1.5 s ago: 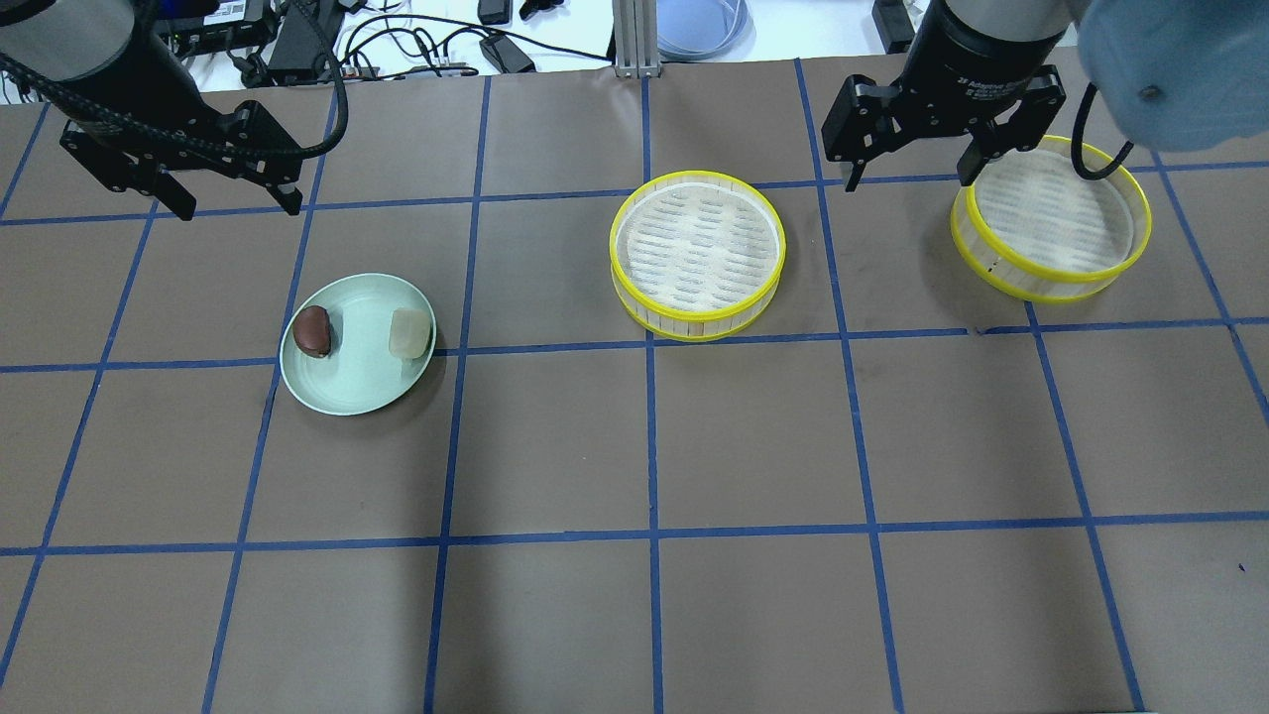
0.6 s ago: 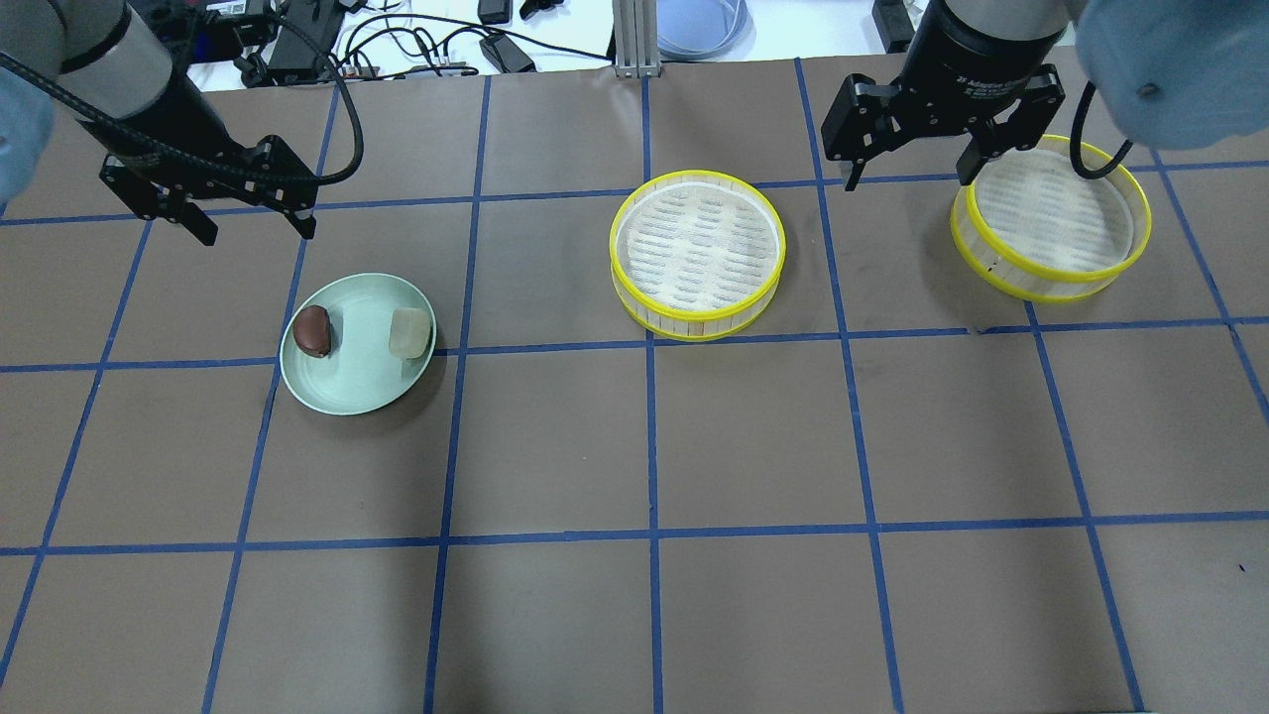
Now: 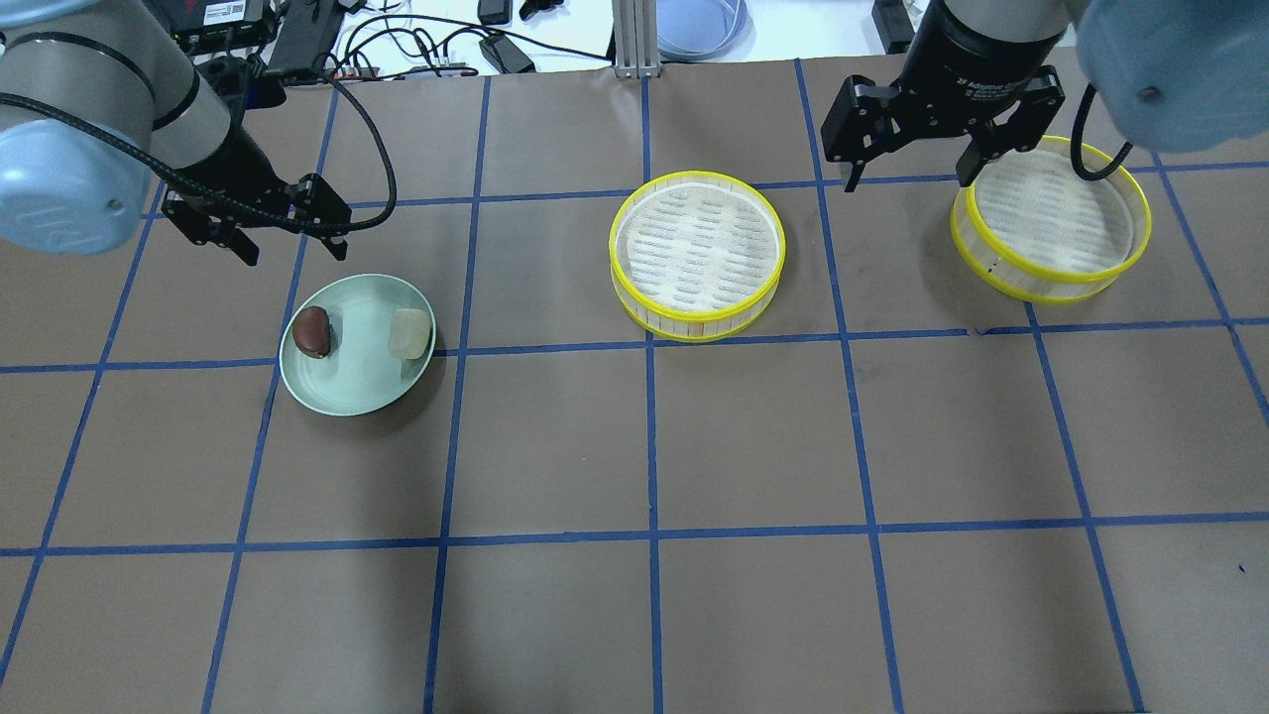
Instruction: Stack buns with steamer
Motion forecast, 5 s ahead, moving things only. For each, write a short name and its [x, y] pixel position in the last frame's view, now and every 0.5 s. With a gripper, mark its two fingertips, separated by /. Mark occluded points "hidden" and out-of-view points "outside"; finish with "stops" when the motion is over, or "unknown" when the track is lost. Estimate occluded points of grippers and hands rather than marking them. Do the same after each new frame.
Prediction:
white bun: [408, 333] [408, 333] [408, 333] [406, 329] [410, 281] [456, 210] [544, 218] [632, 226] [640, 234] [666, 238] [664, 237]
robot's left gripper: [287, 273]/[363, 267] [338, 301]/[402, 294] [377, 319]/[431, 310] [397, 318]/[420, 315] [391, 267]/[397, 266] [474, 168]/[478, 166] [597, 169]/[602, 167] [637, 200]/[641, 198] [620, 205]/[663, 177] [572, 183]/[631, 149] [382, 190]/[454, 176]
robot's right gripper: [850, 184]/[955, 180] [850, 185]/[955, 181] [851, 183]/[957, 179] [883, 154]/[987, 151] [1042, 141]/[1138, 138] [1146, 171]/[1231, 165] [1155, 195]/[1233, 189] [1136, 201]/[1208, 190] [1122, 206]/[1191, 194] [1115, 214]/[1175, 203] [1135, 214]/[1146, 212]

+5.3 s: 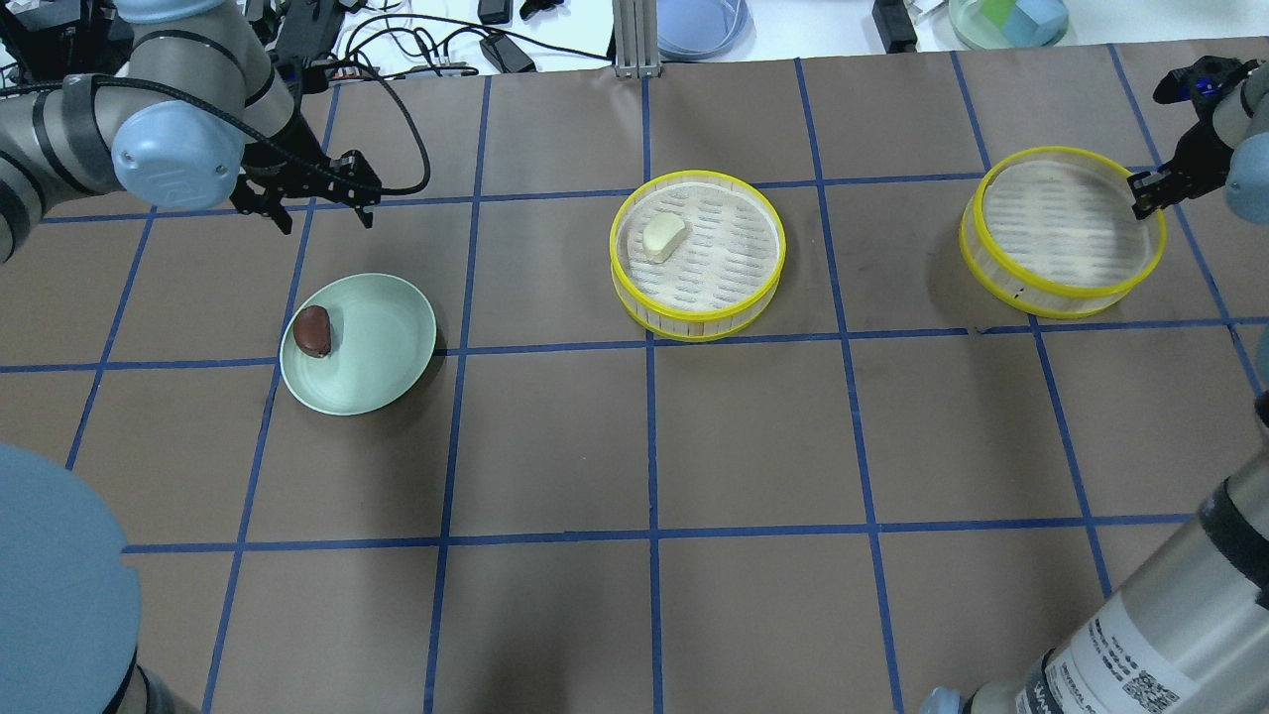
brown bun: [311, 331] [311, 331] [311, 331] [313, 327] [315, 322] [290, 262] [264, 240] [262, 239] [264, 244] stops
yellow-rimmed steamer basket: [1063, 230] [1031, 208] [996, 186] [893, 185] [790, 183] [736, 190] [720, 200] [710, 209] [702, 218] stops
robot's left gripper: [298, 227]/[372, 221] [262, 289]/[335, 287] [278, 316]/[346, 312] [293, 331]/[343, 327] [315, 328]/[323, 327] [286, 262]/[294, 262] [256, 229]/[263, 228] [257, 235]/[264, 235] [260, 239]/[267, 238] stops
robot's right gripper: [1142, 210]/[1148, 209] [1152, 197]/[1158, 196] [1085, 172]/[1091, 171] [945, 173]/[951, 173] [868, 177]/[874, 177] [827, 186]/[834, 187] [810, 202]/[816, 202] [796, 208]/[803, 209] [792, 222]/[798, 222] stops

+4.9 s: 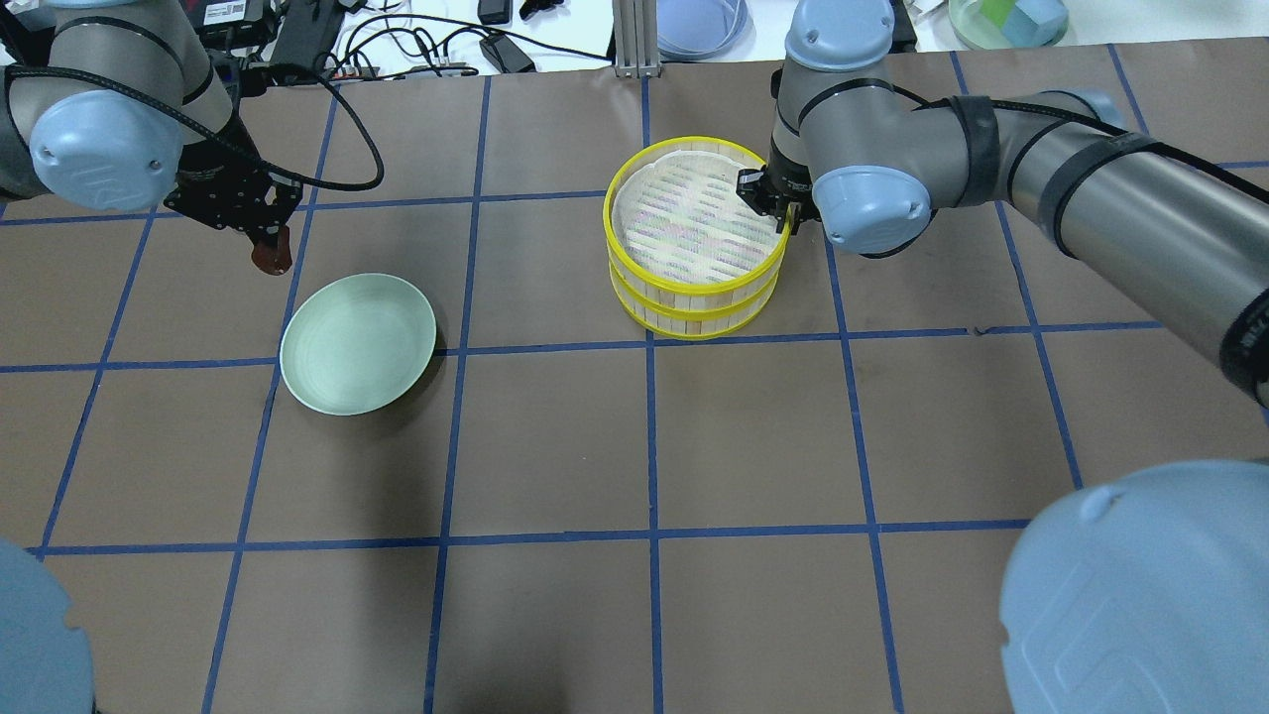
brown bun: [272, 250] [272, 252] [298, 226] [419, 193] [564, 162] [615, 179] [642, 194] [621, 198] [636, 205] stops
robot's left gripper: [266, 245]/[273, 245] [267, 246]/[274, 246] [273, 227]/[280, 227] [413, 185]/[420, 184] [556, 156]/[562, 154] [618, 174]/[623, 171] [641, 192]/[647, 188] [616, 203]/[668, 167] [619, 202]/[679, 159] [543, 157]/[608, 118] [325, 158]/[402, 138]
robot's right gripper: [785, 226]/[794, 227] [768, 215]/[821, 221] [808, 166]/[894, 170] [816, 213]/[913, 213] [858, 240]/[963, 236] [869, 246]/[975, 239] [868, 244]/[974, 237] [866, 243]/[972, 236] [866, 243]/[972, 237] [882, 213]/[989, 202] [877, 199]/[984, 189]

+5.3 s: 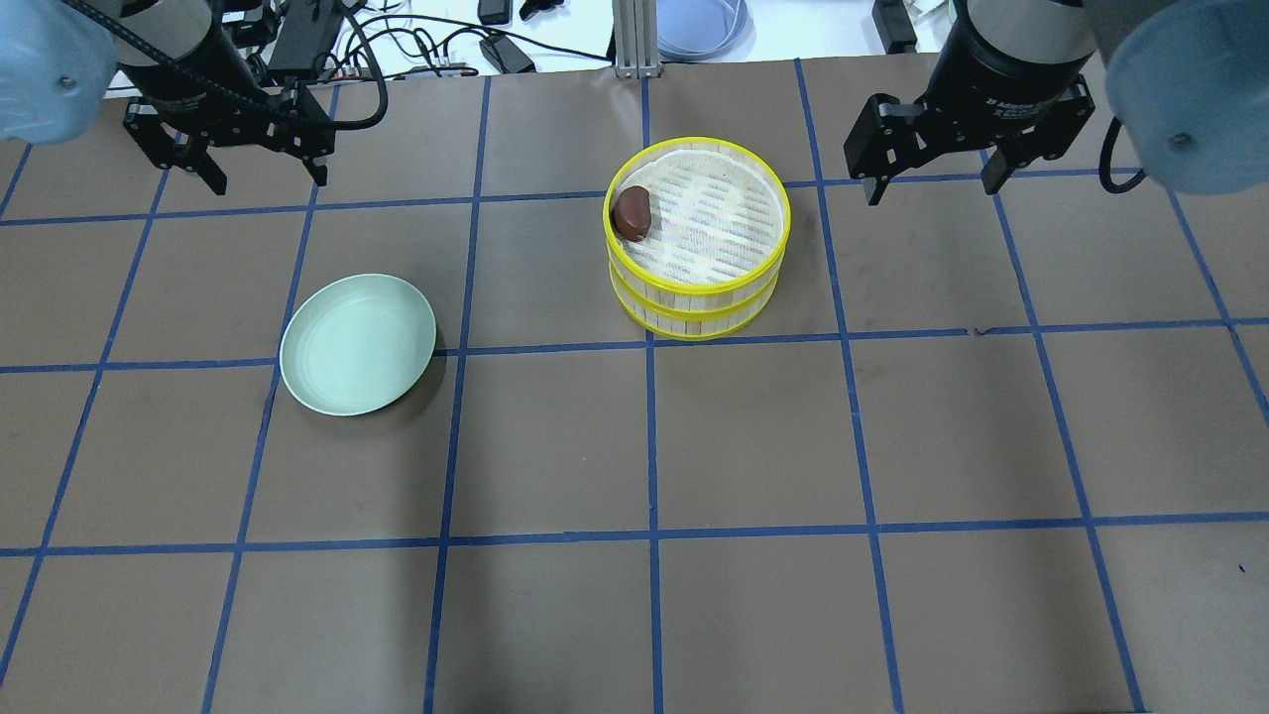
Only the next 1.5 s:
robot's left gripper: [232, 188]/[323, 179] [221, 213]/[319, 204] [231, 230]/[329, 221] [227, 233]/[326, 224]

